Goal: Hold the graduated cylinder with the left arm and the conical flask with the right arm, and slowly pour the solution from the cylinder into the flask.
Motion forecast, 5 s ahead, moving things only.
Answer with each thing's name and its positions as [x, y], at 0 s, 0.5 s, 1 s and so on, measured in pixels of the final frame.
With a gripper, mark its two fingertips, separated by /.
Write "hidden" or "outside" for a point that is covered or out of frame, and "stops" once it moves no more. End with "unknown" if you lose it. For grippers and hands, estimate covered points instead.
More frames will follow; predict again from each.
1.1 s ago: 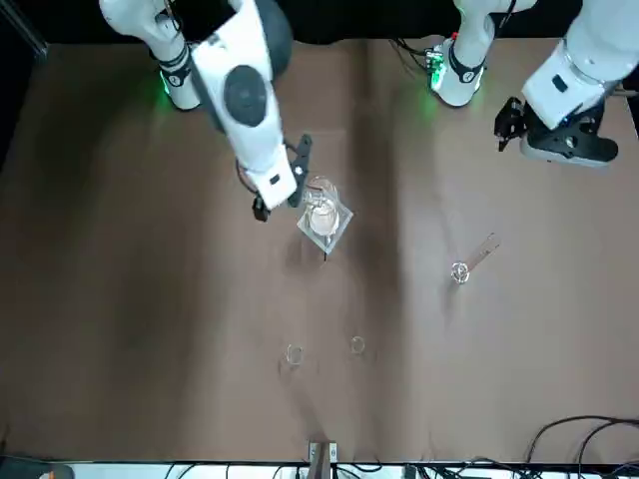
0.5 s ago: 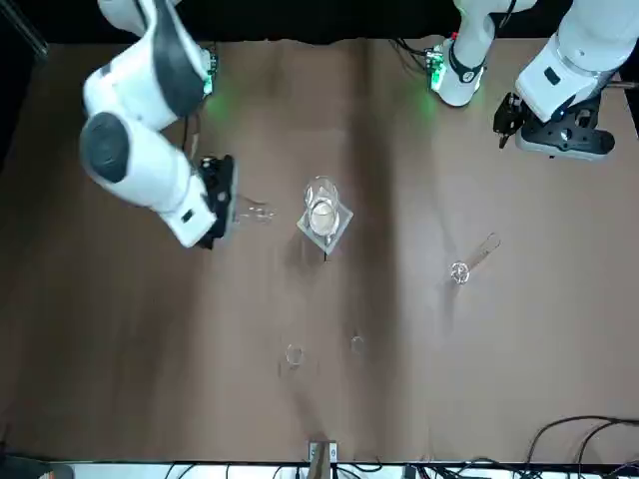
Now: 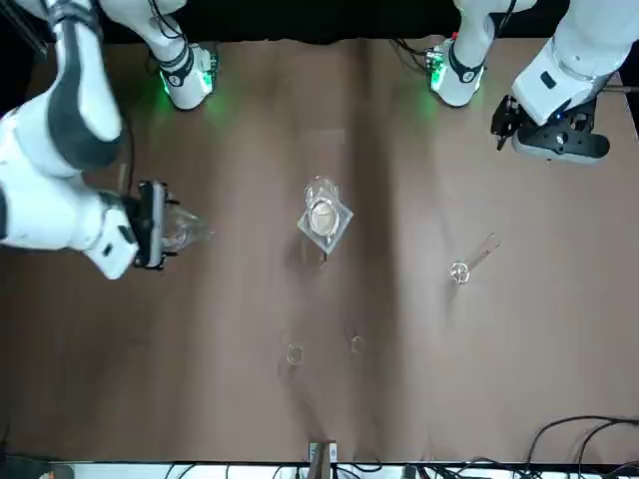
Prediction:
clear glass conical flask: [183, 230] [133, 238] [119, 251] [118, 256] [129, 250] [140, 244] [145, 243] [148, 245] [146, 245] stops
left gripper: [180, 204]/[177, 253] [139, 215]/[138, 264] [129, 231]/[129, 274] [127, 238]/[128, 279] [138, 234]/[139, 273] [149, 229]/[150, 267] [155, 228]/[156, 265] [157, 230]/[158, 267] [155, 231]/[156, 267] [151, 229]/[151, 266] [149, 229]/[147, 266]
right gripper: [523, 152]/[549, 160] [521, 162]/[548, 170] [518, 184]/[545, 193] [518, 187]/[545, 196] [518, 188]/[544, 198] [517, 190]/[543, 200] [526, 195]/[553, 204] [530, 197]/[557, 206] [530, 197]/[557, 206] [531, 197]/[558, 206] [531, 202]/[557, 211]

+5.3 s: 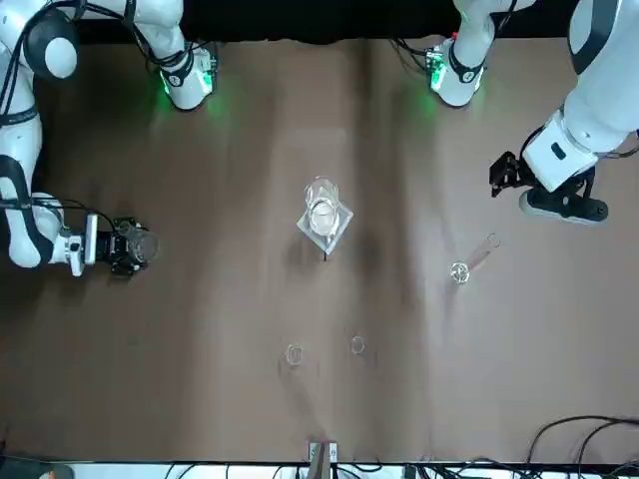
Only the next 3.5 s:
left gripper: [148, 230]/[146, 266] [116, 232]/[112, 271] [84, 235]/[78, 275] [68, 226]/[56, 269] [69, 227]/[52, 252] [70, 226]/[48, 233] [72, 195]/[48, 203] [64, 181]/[38, 180]
right gripper: [530, 205]/[556, 214] [530, 205]/[556, 214] [530, 205]/[556, 214] [530, 204]/[557, 213] [536, 202]/[563, 211] [542, 201]/[569, 209] stops

